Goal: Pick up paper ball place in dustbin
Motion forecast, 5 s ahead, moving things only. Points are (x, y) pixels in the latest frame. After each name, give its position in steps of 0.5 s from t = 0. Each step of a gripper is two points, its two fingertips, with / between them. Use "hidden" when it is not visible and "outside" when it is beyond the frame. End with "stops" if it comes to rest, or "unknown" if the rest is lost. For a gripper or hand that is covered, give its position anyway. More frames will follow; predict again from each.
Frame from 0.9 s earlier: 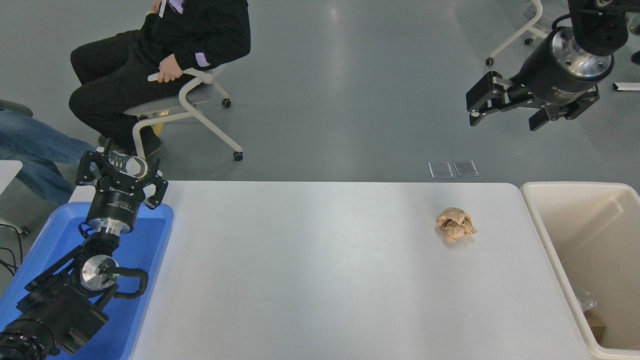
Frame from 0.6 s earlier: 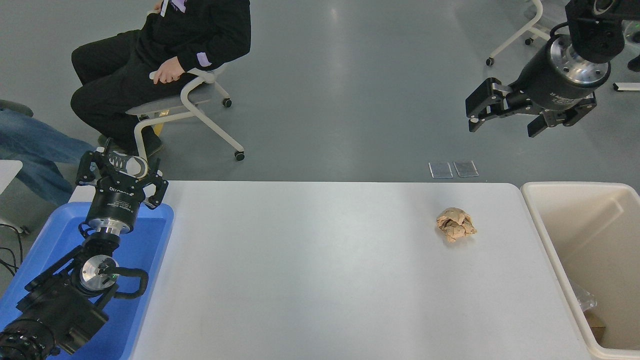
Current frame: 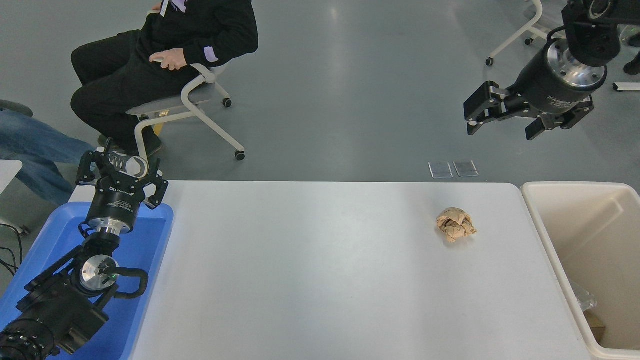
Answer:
crumpled brown paper ball: (456, 224) (456, 224) (456, 224) (456, 224) (456, 224) (456, 224) (454, 224) (457, 223) (461, 223) (477, 213) (472, 194)
robot's right gripper: (474, 131)/(528, 137) (474, 116)/(529, 121) (449, 140)/(499, 147) (435, 192)/(476, 200) (432, 209)/(470, 214) (440, 213)/(476, 218) (444, 216)/(468, 221) (461, 222)/(461, 222) (459, 224)/(459, 224) (487, 209)/(487, 209) (477, 203)/(477, 203)

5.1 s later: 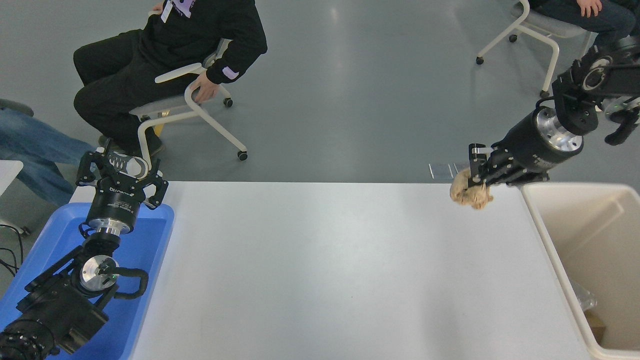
crumpled brown paper ball: (471, 189) (481, 125) (521, 111) (631, 158) hidden hidden (639, 250) (627, 265) (588, 307) hidden hidden
robot's right gripper: (475, 191)/(475, 191) (485, 127)/(485, 127) (514, 113)/(514, 113) (631, 150)/(631, 150) outside outside outside outside outside (596, 201)/(635, 231) (525, 206)/(573, 225)

